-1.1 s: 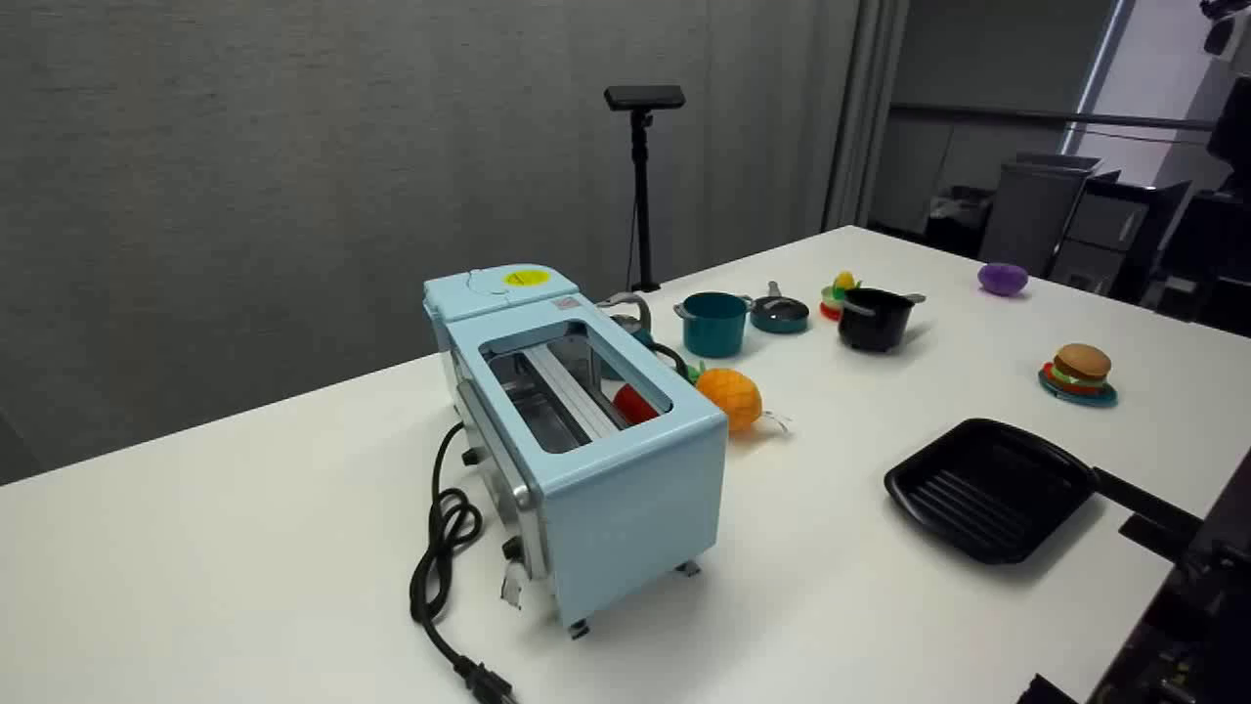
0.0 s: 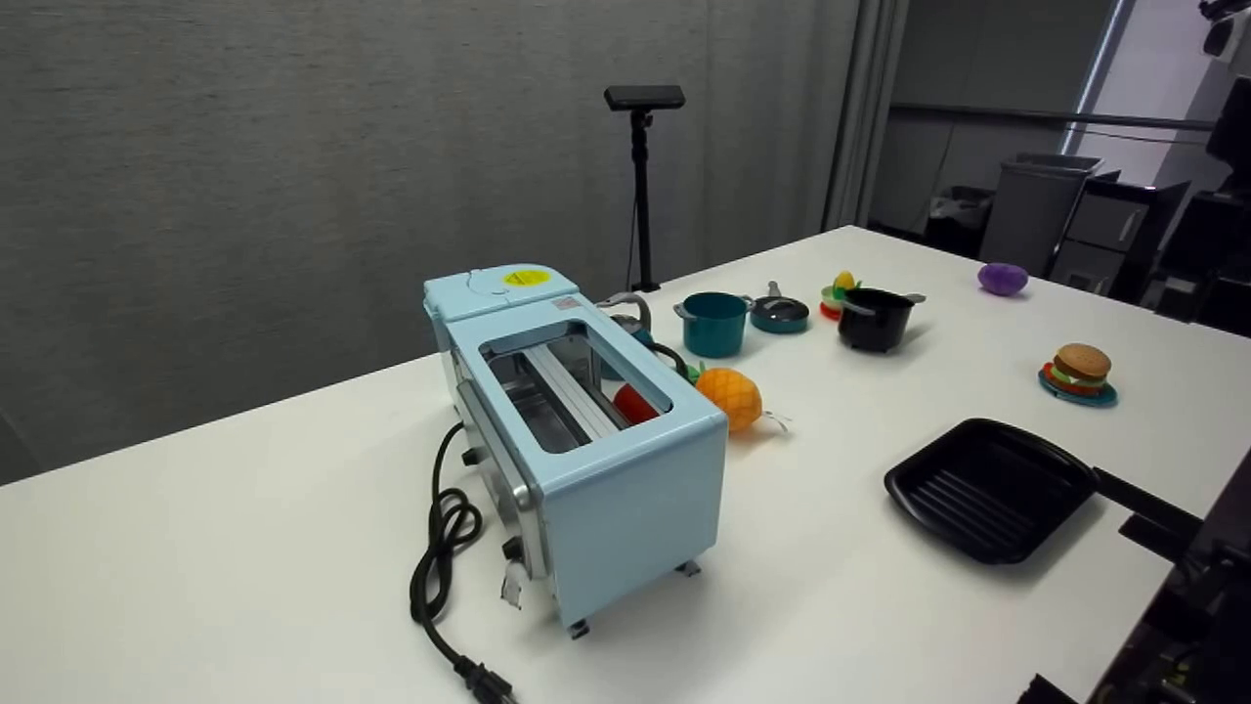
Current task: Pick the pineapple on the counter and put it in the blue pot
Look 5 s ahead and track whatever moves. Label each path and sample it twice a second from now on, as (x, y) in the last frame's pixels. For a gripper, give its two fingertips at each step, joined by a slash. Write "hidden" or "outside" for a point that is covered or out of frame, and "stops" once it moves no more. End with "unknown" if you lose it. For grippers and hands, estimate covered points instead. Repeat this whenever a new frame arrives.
gripper: (1231, 274)/(1176, 310) (1231, 274)/(1176, 310) (1227, 275)/(1171, 311) (1119, 251)/(1068, 280) (979, 274)/(935, 296) (878, 295)/(836, 314) (814, 307)/(773, 323) (812, 305)/(771, 322) (802, 308)/(761, 324) (766, 329)/(727, 347) (739, 347)/(701, 366)

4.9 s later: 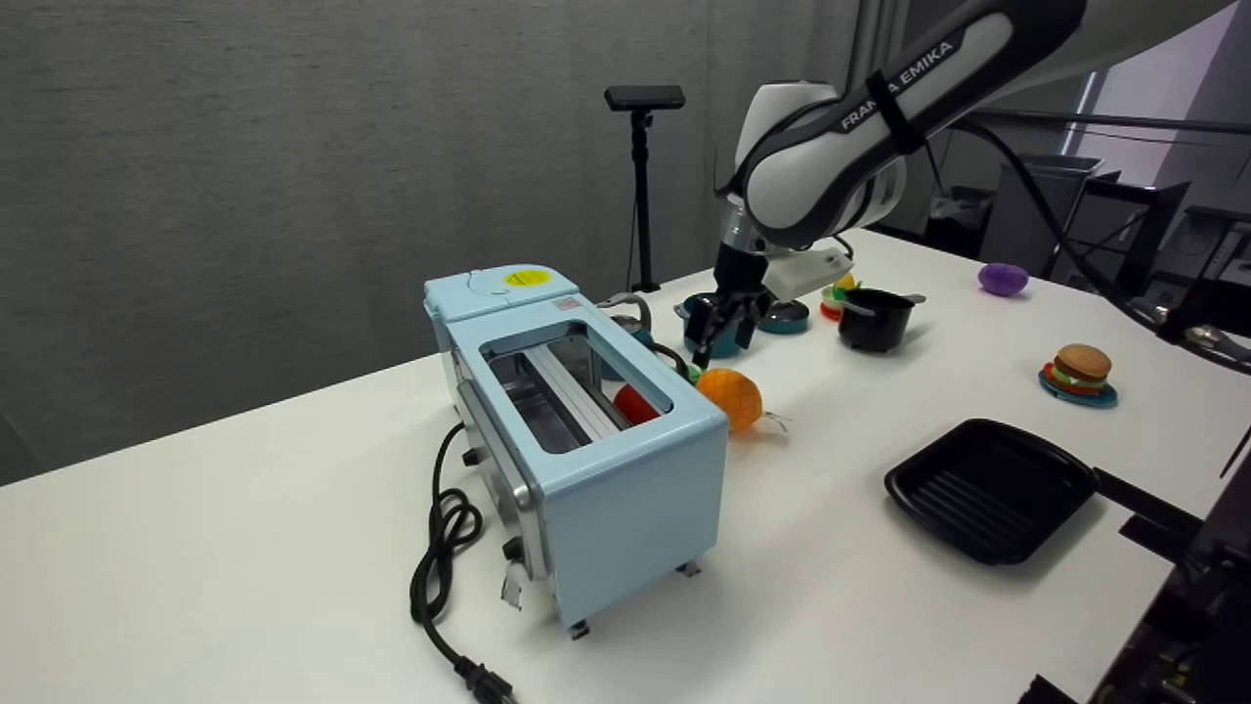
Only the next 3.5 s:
plush pineapple: (721, 397) (721, 397) (723, 398) (719, 354) (709, 278) (705, 251) (692, 262) (707, 304)
gripper: (741, 345)/(702, 363) (731, 369)/(696, 391) (730, 383)/(712, 396) (722, 350)/(719, 353) (716, 255)/(713, 256) (712, 243)/(709, 244) (708, 247)/(686, 254) (706, 238)/(664, 249)

